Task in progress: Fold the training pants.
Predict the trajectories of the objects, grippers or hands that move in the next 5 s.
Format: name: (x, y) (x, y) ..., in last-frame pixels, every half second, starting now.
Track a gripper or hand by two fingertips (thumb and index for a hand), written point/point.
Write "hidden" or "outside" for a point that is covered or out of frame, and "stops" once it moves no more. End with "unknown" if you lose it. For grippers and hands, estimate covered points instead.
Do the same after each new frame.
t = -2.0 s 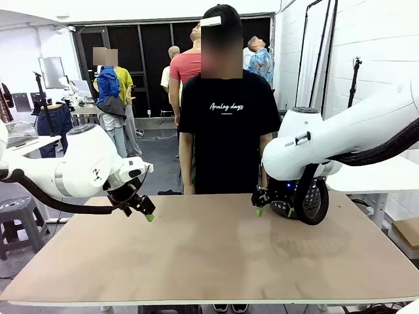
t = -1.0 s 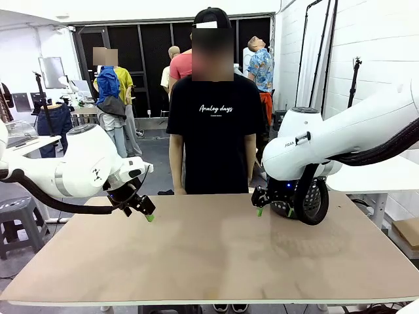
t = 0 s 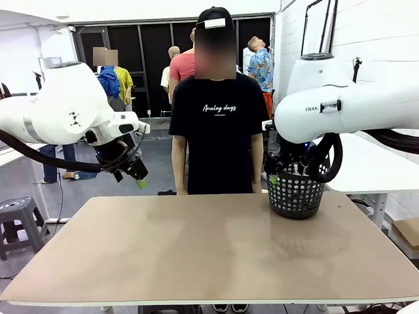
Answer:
gray training pants: (296, 192) (296, 192) (296, 192) (296, 192) (296, 192) (295, 188) (291, 164) (286, 141) (238, 92) (211, 103) (202, 145)
hand on the left: (188, 201)/(184, 209) (196, 201)/(192, 209) (215, 190)/(211, 196) (246, 186)/(243, 191) (277, 181)/(274, 187) (301, 169)/(299, 175) (295, 124)/(293, 130) (290, 78)/(288, 85) (211, 28)/(209, 26) (189, 46)/(187, 46) (200, 98)/(198, 104)
hand on the right: (255, 200)/(257, 207) (260, 200)/(263, 207) (263, 200)/(265, 207) (262, 199)/(265, 207) (262, 199)/(264, 206) (261, 198)/(264, 206) (261, 197)/(264, 205) (261, 197)/(264, 205) (260, 193)/(263, 200) (237, 155)/(240, 162) (210, 107)/(210, 113)
robot's left gripper: (143, 189)/(122, 182) (143, 180)/(120, 173) stops

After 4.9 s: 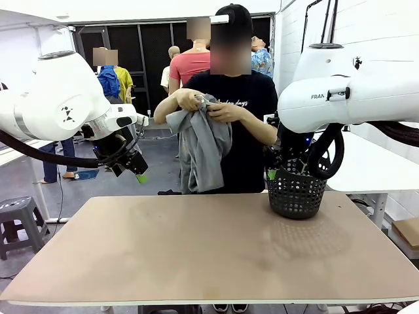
gray training pants: (202, 144) (205, 148) (211, 147) (221, 143) (219, 150) (215, 157) (221, 157) (219, 162) (219, 153) (221, 154) (223, 165)
hand on the left: (202, 97)/(200, 103) (192, 101)/(192, 107) (203, 100)/(208, 105) (222, 104)/(229, 105) (211, 116)/(214, 117) (206, 121)/(208, 123) (204, 121)/(206, 123) (187, 120)/(191, 126) (180, 110)/(182, 114) (178, 108)/(183, 116) (184, 133)/(190, 140)
hand on the right: (208, 107)/(209, 113) (219, 109)/(216, 112) (221, 108)/(216, 109) (214, 97)/(207, 98) (219, 112)/(214, 117) (228, 138)/(227, 147) (242, 152)/(238, 159) (249, 133)/(242, 139) (256, 112)/(253, 120) (258, 115)/(253, 122) (256, 138)/(251, 145)

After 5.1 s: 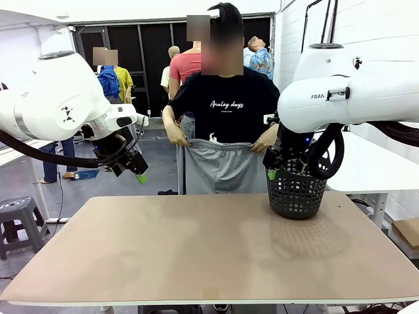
gray training pants: (223, 168) (219, 169) (211, 147) (211, 128) (206, 131) (217, 143) (219, 139) (217, 137) (210, 138) (207, 131) (206, 130)
hand on the left: (185, 139)/(191, 145) (179, 145)/(182, 152) (165, 86)/(171, 96) (163, 52)/(169, 59) (158, 46)/(163, 47) (199, 66)/(205, 63) (201, 69)/(204, 73) (194, 77)/(197, 87) (205, 71)/(207, 79) (203, 56)/(202, 64) (205, 51)/(205, 57)
hand on the right: (256, 143)/(251, 150) (250, 143)/(245, 149) (251, 84)/(247, 94) (249, 49)/(244, 59) (234, 43)/(227, 58) (221, 67)/(217, 73) (224, 70)/(219, 77) (227, 70)/(222, 77) (219, 86)/(213, 92) (225, 148)/(216, 155) (229, 159)/(220, 168)

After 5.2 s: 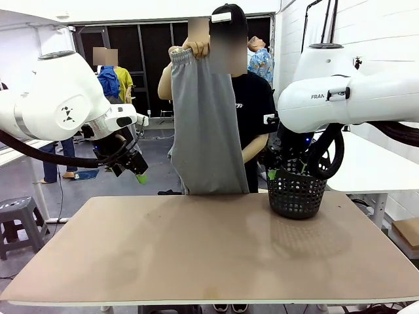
gray training pants: (206, 129) (205, 128) (202, 123) (199, 118) (205, 128) (213, 138) (214, 146) (207, 149) (205, 144) (204, 139) (208, 138)
hand on the left: (206, 48)/(206, 55) (205, 48)/(208, 53) (204, 41)/(207, 47) (204, 35)/(206, 42) (207, 54)/(211, 60) (207, 78)/(212, 84) (204, 96)/(207, 105) (205, 99)/(208, 109) (207, 91)/(210, 100) (211, 83)/(212, 94) (216, 82)/(215, 95)
hand on the right: (230, 164)/(222, 173) (232, 173)/(225, 183) (236, 182)/(233, 192) (240, 190)/(240, 201) (229, 125)/(227, 134) (223, 79)/(218, 85) (226, 95)/(219, 100) (221, 100)/(214, 106) (227, 99)/(221, 107) (247, 128)/(247, 136) (259, 173)/(263, 180)

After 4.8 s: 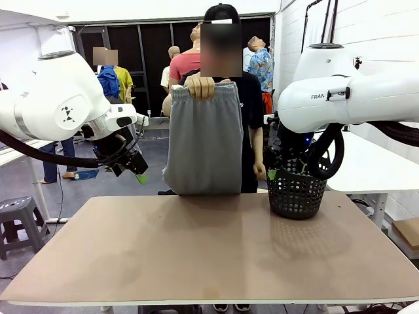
gray training pants: (204, 140) (213, 135) (213, 139) (213, 141) (214, 144) (212, 146) stops
hand on the left: (211, 86)/(211, 99) (224, 75)/(221, 89) (225, 80)/(219, 97) (228, 82)/(221, 98) (242, 81)/(222, 104) (240, 86)/(218, 108) (238, 88)/(217, 109) (233, 90)/(217, 110) (228, 93)/(217, 111) stops
hand on the right: (256, 173)/(259, 180) (264, 173)/(268, 181) (272, 170)/(274, 179) (272, 170)/(274, 179) (269, 170)/(272, 179) stops
robot's left gripper: (143, 181)/(121, 174) (143, 181)/(121, 174) (143, 181)/(121, 174) (143, 181)/(121, 174) (143, 181)/(121, 174) (132, 187)/(116, 174) (128, 186)/(123, 168) (128, 186)/(126, 169) (129, 186)/(126, 168) (134, 192)/(134, 173) (147, 193)/(149, 174)
robot's right gripper: (299, 172)/(272, 177) (299, 172)/(272, 177) (299, 172)/(272, 177) (299, 172)/(272, 177) (299, 172)/(272, 177) (306, 166)/(284, 178) (303, 151)/(296, 170) (303, 156)/(301, 176) (303, 156)/(301, 176) (293, 165)/(294, 184) (282, 166)/(284, 184)

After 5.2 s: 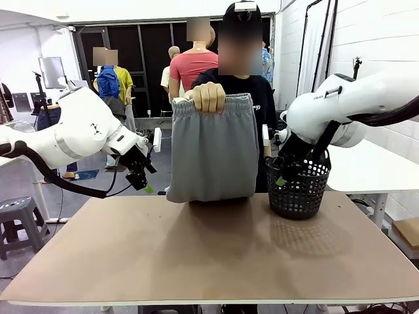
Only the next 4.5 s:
hand on the left: (230, 96)/(220, 113) (231, 98)/(221, 115) (231, 99)/(221, 116) (232, 100)/(221, 117) (233, 100)/(222, 117) (234, 99)/(224, 116) (234, 99)/(223, 117) (233, 99)/(222, 117) (236, 97)/(221, 116) (242, 95)/(221, 115)
robot's left gripper: (151, 191)/(155, 173) (158, 187)/(162, 168) (168, 182)/(172, 164) (180, 178)/(184, 160) (187, 169)/(191, 151) (188, 169)/(191, 151) (194, 163)/(196, 146) (197, 159)/(200, 143) (197, 152)/(201, 136) (197, 149)/(201, 134)
robot's right gripper: (277, 165)/(279, 183) (265, 161)/(267, 179) (261, 164)/(266, 180) (249, 160)/(255, 177) (243, 157)/(250, 173) (243, 156)/(250, 173) (233, 147)/(241, 165) (231, 144)/(243, 161) (231, 131)/(240, 148) (229, 131)/(238, 146)

